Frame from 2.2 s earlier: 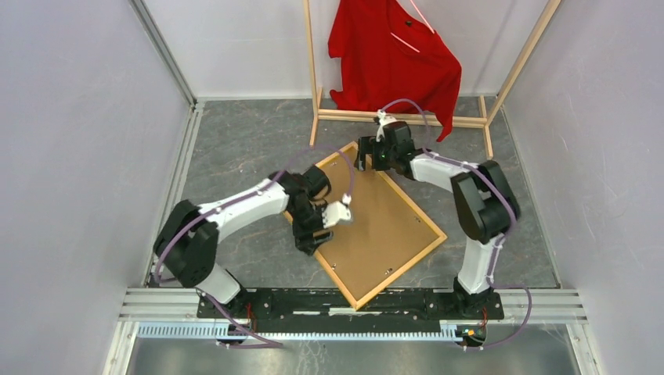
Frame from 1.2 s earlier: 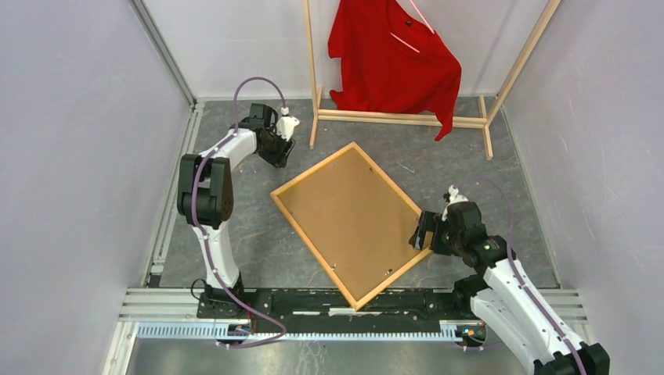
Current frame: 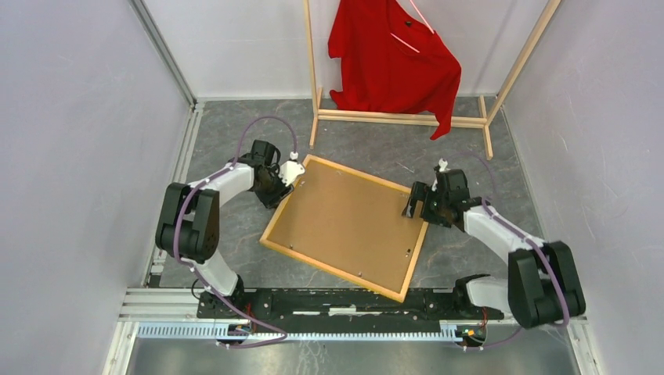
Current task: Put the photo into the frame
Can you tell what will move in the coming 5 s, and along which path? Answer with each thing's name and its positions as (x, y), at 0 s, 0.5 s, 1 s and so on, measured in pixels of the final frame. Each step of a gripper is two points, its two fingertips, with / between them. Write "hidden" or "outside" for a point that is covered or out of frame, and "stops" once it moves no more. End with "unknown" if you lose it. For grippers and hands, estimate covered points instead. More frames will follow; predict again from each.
robot's left gripper: (272, 197)/(278, 207) (275, 227)/(279, 238) (277, 204)/(282, 210) (284, 210)/(285, 210) stops
robot's right gripper: (402, 214)/(427, 220) (398, 188)/(422, 192) (395, 170)/(407, 171) (343, 194)/(350, 193) (305, 206)/(309, 205) (296, 208)/(300, 208) (293, 206)/(296, 206) (292, 207)/(293, 206) (290, 206)/(291, 206) (292, 204)/(292, 204) (297, 199)/(297, 199)

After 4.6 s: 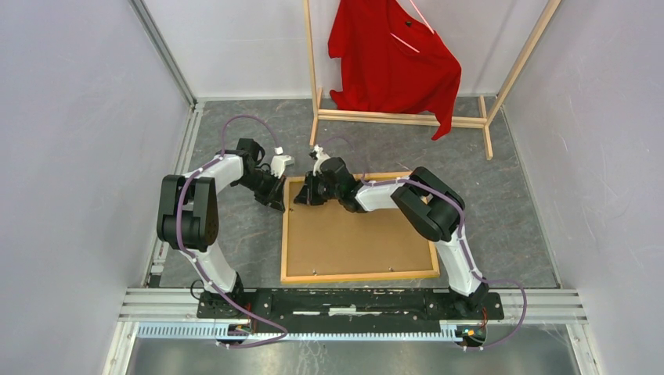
wooden picture frame: (357, 226) (357, 226) (357, 226) (357, 226) (357, 226) (360, 226) (360, 214) stops
robot's left gripper: (284, 210)/(284, 210) (284, 210)/(284, 210) (284, 210)/(284, 210) (283, 210)/(283, 210) (275, 207)/(276, 208) (280, 224)/(283, 229) (288, 236)/(291, 244) (285, 239)/(288, 255) (284, 174)/(290, 187) (274, 167)/(282, 175) (275, 187)/(282, 195)
robot's right gripper: (296, 200)/(296, 200) (296, 200)/(296, 200) (291, 206)/(291, 206) (295, 199)/(295, 199) (372, 166)/(396, 167) (413, 200)/(438, 206) (390, 165)/(413, 170) (379, 159)/(404, 158) (399, 186)/(426, 189) (405, 239)/(430, 245) (398, 220)/(421, 228)

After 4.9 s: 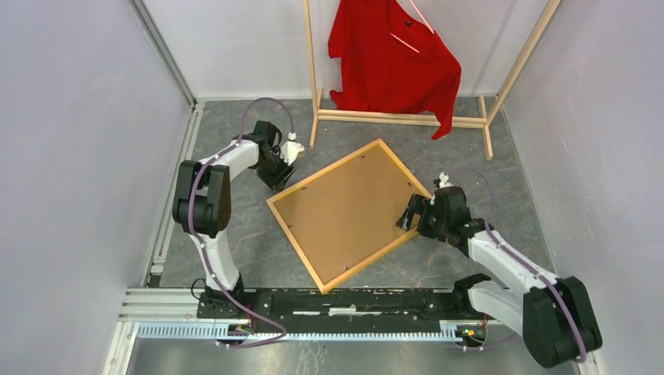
wooden picture frame: (354, 211) (369, 220) stops
robot's left gripper: (275, 185)/(282, 192) (283, 227)/(287, 237) (285, 238)/(288, 248) (300, 214)/(303, 219) (303, 222)/(305, 225) stops
robot's right gripper: (397, 223)/(421, 231) (398, 204)/(423, 211) (399, 192)/(424, 198) (366, 210)/(383, 210) (338, 223)/(345, 223) (319, 219)/(325, 219) (316, 222)/(320, 222) (315, 221)/(318, 221) (314, 220)/(317, 220) (321, 218)/(323, 217) (320, 222)/(322, 222)

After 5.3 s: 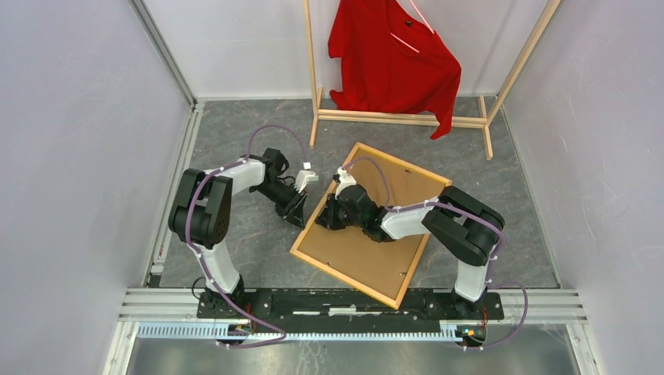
robot's left gripper: (302, 225)/(304, 228) (302, 225)/(304, 228) (302, 226)/(304, 228) (300, 225)/(303, 228) (301, 225)/(303, 229) (303, 239)/(304, 245) (300, 246)/(300, 252) (305, 217)/(307, 220) stops
robot's right gripper: (317, 220)/(318, 220) (316, 219)/(316, 219) (317, 215)/(321, 214) (391, 198)/(416, 202) (415, 211)/(440, 220) (399, 194)/(424, 199) (394, 179)/(420, 182) (380, 208)/(392, 210) (338, 240)/(344, 240) (313, 240)/(313, 240) (314, 243)/(314, 243)

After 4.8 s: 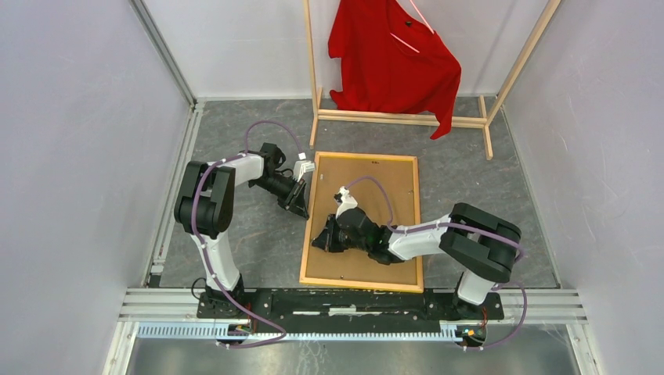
robot's left gripper: (308, 216)/(309, 217) (308, 217)/(309, 218) (308, 218)/(309, 219) (308, 219)/(309, 220) (307, 219)/(309, 220) (307, 220)/(309, 221) (307, 220)/(309, 221) (304, 207)/(307, 209) (309, 193)/(312, 194) stops
robot's right gripper: (313, 243)/(313, 243) (315, 246)/(315, 246) (315, 243)/(315, 243) (314, 242)/(314, 242) (315, 240)/(315, 240) (313, 238)/(313, 238) (313, 237)/(313, 237) (323, 211)/(325, 211) (331, 168)/(332, 168) (328, 179)/(328, 179) (323, 178)/(323, 178)

